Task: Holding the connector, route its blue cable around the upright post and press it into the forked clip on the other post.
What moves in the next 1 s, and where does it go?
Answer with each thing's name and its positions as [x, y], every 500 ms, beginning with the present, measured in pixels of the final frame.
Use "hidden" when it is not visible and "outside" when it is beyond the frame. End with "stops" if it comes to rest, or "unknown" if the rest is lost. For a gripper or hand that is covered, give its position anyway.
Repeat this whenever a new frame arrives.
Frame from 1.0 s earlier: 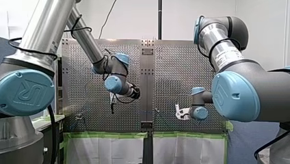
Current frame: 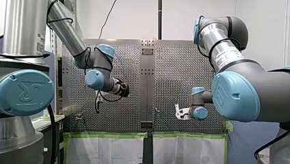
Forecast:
robot's left gripper: [128, 91] [127, 86] [129, 81]
robot's right gripper: [186, 112] [186, 112] [190, 104]

